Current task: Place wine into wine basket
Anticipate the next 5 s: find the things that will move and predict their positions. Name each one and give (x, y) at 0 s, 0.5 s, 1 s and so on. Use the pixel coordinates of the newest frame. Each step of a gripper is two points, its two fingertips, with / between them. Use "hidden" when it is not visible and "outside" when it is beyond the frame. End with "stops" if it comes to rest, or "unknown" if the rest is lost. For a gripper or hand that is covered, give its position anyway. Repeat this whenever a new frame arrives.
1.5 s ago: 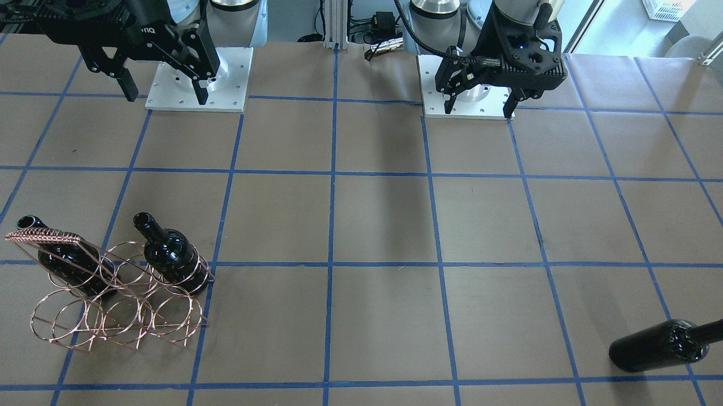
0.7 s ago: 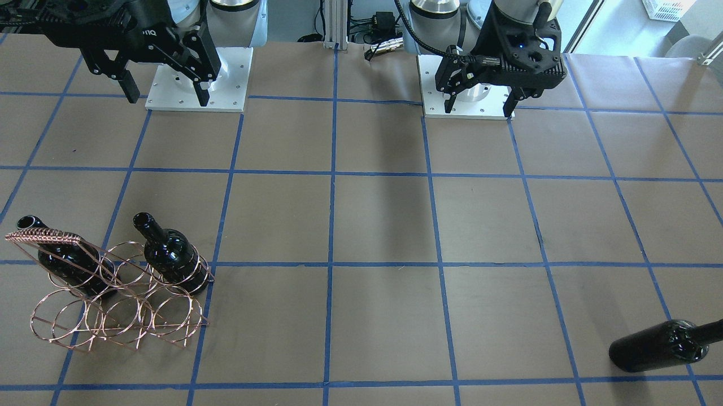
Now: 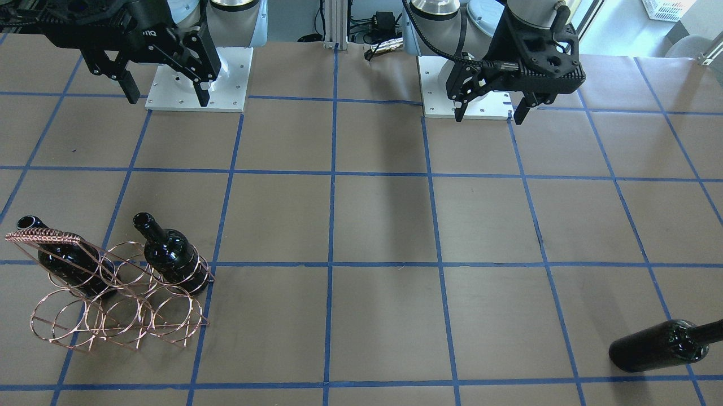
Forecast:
robot's left gripper: (517, 122)/(463, 120) (607, 135)/(554, 138) (711, 174)/(658, 178) outside/(692, 251) outside/(701, 297) outside/(697, 321) outside/(692, 331) outside/(691, 336) outside/(692, 343) outside/(692, 343) (713, 343)/(696, 342)

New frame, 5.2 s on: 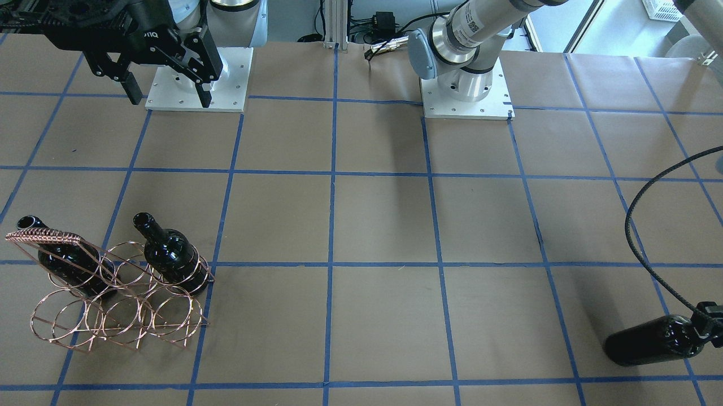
dark wine bottle: (662, 339) (632, 324) (583, 308) (521, 290) (459, 273) (430, 260) (411, 249) (396, 239) (394, 236) stops
robot's left gripper: (712, 341)/(695, 340) (700, 326)/(682, 326) (631, 308)/(615, 309) (557, 288)/(540, 291) (488, 266)/(471, 269) (429, 248)/(412, 249) (415, 238)/(398, 238) (413, 233)/(397, 233) (411, 232)/(394, 231) (407, 230)/(390, 230) (421, 223)/(382, 222)

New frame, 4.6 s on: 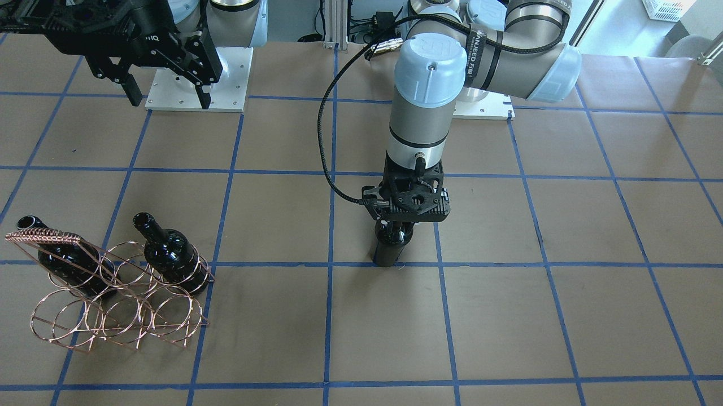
dark wine bottle: (391, 232) (391, 232) (391, 232) (391, 232) (391, 232) (391, 232) (391, 232) (391, 232) (391, 232) (391, 232) (341, 211)
robot's left gripper: (407, 230)/(390, 229) (428, 216)/(379, 216) (449, 176)/(394, 177) (524, 146)/(466, 150) (588, 139)/(531, 144) (583, 124)/(527, 129) (573, 123)/(516, 124) stops
robot's right gripper: (207, 108)/(143, 104) (205, 108)/(141, 105) (204, 109)/(141, 105) (206, 110)/(142, 105) (220, 118)/(159, 112) (299, 156)/(239, 149) (373, 184)/(318, 173) (411, 206)/(358, 194) (427, 212)/(378, 201) (422, 214)/(383, 205) (408, 214)/(391, 210)

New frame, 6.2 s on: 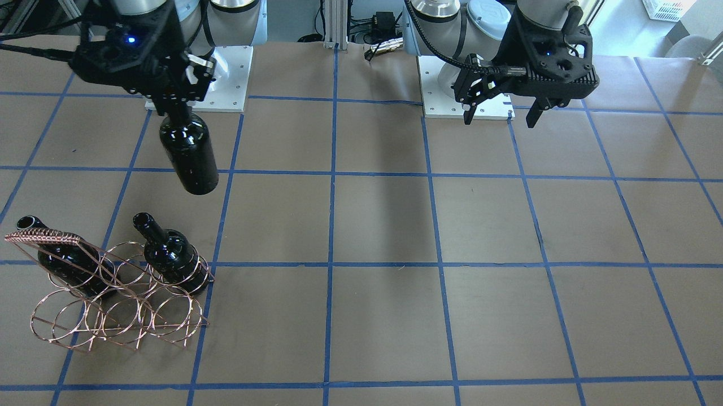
dark wine bottle: (188, 147) (142, 179) (97, 212) (93, 227) (102, 236) (110, 245) (116, 251) (120, 256) stops
robot's right gripper: (195, 116)/(173, 114) (98, 129)/(75, 127) (67, 174)/(43, 173) (68, 206)/(45, 206) (76, 212)/(54, 211) (88, 232)/(66, 232) (95, 243)/(74, 244) (90, 199)/(28, 198) (110, 116)/(41, 111) (193, 101)/(128, 98) (202, 106)/(138, 103)

